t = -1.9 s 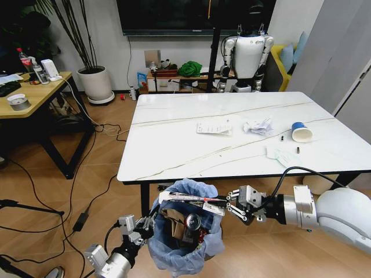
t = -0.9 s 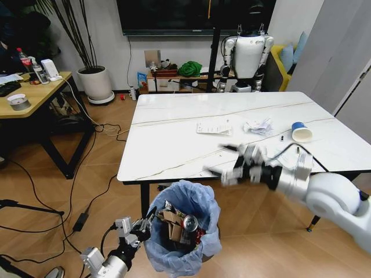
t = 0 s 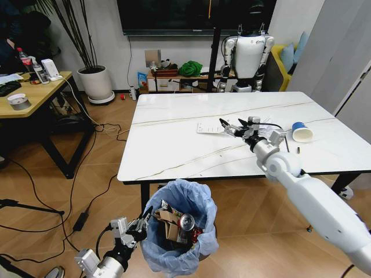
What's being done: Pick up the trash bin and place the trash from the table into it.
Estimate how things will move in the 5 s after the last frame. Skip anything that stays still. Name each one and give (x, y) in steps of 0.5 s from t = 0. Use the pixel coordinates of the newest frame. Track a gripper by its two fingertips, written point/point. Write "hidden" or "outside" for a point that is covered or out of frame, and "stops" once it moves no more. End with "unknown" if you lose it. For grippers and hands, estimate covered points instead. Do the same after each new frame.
trash bin with blue liner: (180, 228) (178, 227) (177, 227) (177, 227) (177, 226) (177, 226) (178, 224) (182, 221) stops
printed snack wrapper: (171, 210) (169, 209) (168, 209) (168, 209) (168, 208) (168, 207) (169, 206) (173, 204) (174, 200) stops
white packaging card: (214, 127) (214, 127) (214, 127) (213, 127) (210, 126) (207, 126) (210, 118) (209, 107) (198, 90) (191, 83) (173, 109)
robot's left gripper: (151, 209)/(151, 209) (149, 209)/(150, 209) (149, 209)/(149, 209) (149, 209)/(149, 209) (148, 208)/(149, 208) (148, 207)/(148, 207) (149, 206)/(149, 206) (154, 204)/(154, 204) (155, 199)/(155, 199) stops
robot's right gripper: (238, 120)/(222, 120) (238, 124)/(223, 121) (235, 129)/(222, 124) (227, 128)/(216, 123) (222, 126)/(218, 124) (219, 128)/(219, 128) (221, 119)/(221, 119) (224, 108)/(224, 108) (214, 94)/(214, 94) (214, 86)/(214, 86) (198, 112)/(198, 112)

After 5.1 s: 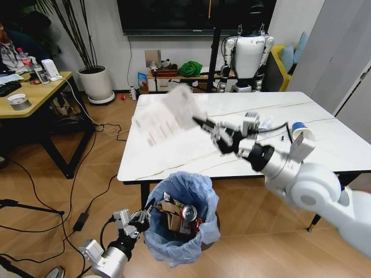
trash bin with blue liner: (182, 219) (180, 217) (178, 219) (174, 220) (174, 220) (174, 219) (174, 218) stops
white packaging card: (168, 116) (165, 156) (167, 178) (170, 181) (170, 177) (169, 177) (174, 181) (176, 182) stops
robot's left gripper: (154, 201)/(154, 201) (151, 200)/(151, 200) (149, 200)/(149, 200) (146, 201)/(146, 201) (146, 201)/(146, 201) (145, 201)/(145, 201) (145, 200)/(145, 200) (145, 200)/(145, 200) (143, 200)/(143, 200) stops
robot's right gripper: (196, 122)/(196, 122) (189, 156)/(189, 156) (190, 176)/(190, 176) (192, 178)/(192, 178) (193, 174)/(193, 174) (192, 176)/(192, 176) (192, 178)/(192, 179) (194, 174)/(188, 184) (197, 171)/(189, 185) (204, 165)/(191, 186) (213, 136)/(198, 152)

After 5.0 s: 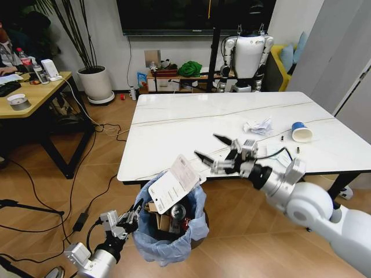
trash bin with blue liner: (171, 218) (170, 218) (170, 217) (170, 217) (170, 217) (170, 217) (171, 217) (172, 218) (173, 219) (176, 221) (179, 222)
white packaging card: (174, 184) (174, 183) (174, 182) (174, 182) (174, 182) (174, 183) (175, 184) (176, 185) (178, 186) (181, 187) (184, 189)
light blue face mask: (283, 157) (283, 157) (283, 157) (283, 157) (283, 156) (281, 154) (277, 150) (268, 134) (248, 118) (225, 133) (202, 148)
robot's left gripper: (142, 201)/(142, 201) (141, 200)/(141, 200) (141, 199)/(141, 199) (141, 199)/(141, 199) (141, 199)/(141, 199) (141, 200)/(141, 200) (141, 201)/(141, 201) (142, 202)/(142, 202) (143, 202)/(143, 202) (148, 204)/(148, 204) (150, 203)/(150, 203)
robot's right gripper: (213, 136)/(198, 152) (247, 118)/(230, 123) (277, 142)/(262, 145) (287, 149)/(271, 151) (290, 152)/(274, 155) (284, 156)/(276, 157) (276, 156)/(276, 156) (273, 136)/(273, 136) (240, 108)/(240, 108) (201, 150)/(201, 150) (201, 155)/(201, 155)

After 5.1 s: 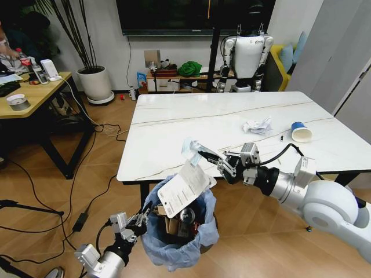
light blue face mask: (198, 151) (190, 175) (182, 198) (179, 200) (186, 225) (188, 234) (187, 234) (186, 234) stops
robot's right gripper: (202, 153)/(202, 153) (192, 177)/(192, 177) (186, 195)/(186, 196) (186, 191)/(183, 199) (191, 185)/(182, 209) (196, 178)/(185, 206) (199, 172)/(188, 199) (202, 166)/(190, 193) (198, 174)/(186, 201) (192, 181)/(181, 210) (202, 172)/(190, 197)

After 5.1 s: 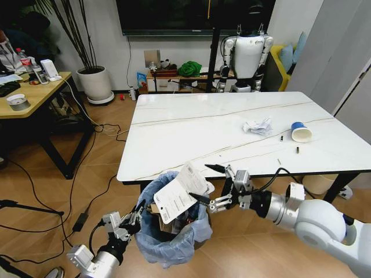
small dark battery: (298, 150) (298, 150) hidden (298, 150) (298, 150) (296, 150) (288, 150) (280, 150) (269, 150) (257, 150) (246, 150)
robot's right gripper: (206, 167)/(193, 192) (218, 134)/(202, 154) (276, 108)/(254, 115) (292, 140)/(272, 142) (292, 152)/(272, 153) (291, 159)/(271, 161) (292, 162)/(272, 163) (290, 164)/(271, 166) (289, 165)/(270, 167) stops

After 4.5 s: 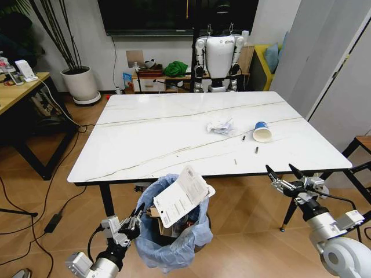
trash bin with blue liner: (173, 223) (172, 224) (170, 225) (166, 226) (158, 226) (153, 225) (149, 227) (146, 228) (147, 227) stops
white packaging card: (183, 196) (181, 197) (179, 199) (175, 199) (168, 200) (163, 199) (160, 201) (157, 200) (157, 200) stops
light blue face mask: (184, 236) (181, 238) (179, 241) (175, 243) (168, 243) (162, 242) (158, 244) (155, 244) (157, 244) stops
small dark battery: (257, 150) (246, 150) (235, 150) (228, 150) stops
robot's left gripper: (143, 206)/(143, 206) (143, 207)/(143, 207) (141, 209)/(142, 209) (132, 210)/(132, 210) (127, 210)/(127, 210) (122, 210)/(122, 210) (118, 212)/(118, 212) (114, 213)/(114, 213) (114, 212)/(114, 212) stops
robot's right gripper: (288, 166)/(269, 167) (287, 166)/(268, 168) (281, 164)/(262, 167) (268, 153)/(250, 156) (267, 151)/(249, 153) (261, 151)/(244, 153) (252, 150)/(235, 152) (243, 146)/(226, 148) (235, 148)/(219, 151) (235, 149)/(221, 152) (232, 151)/(226, 152)

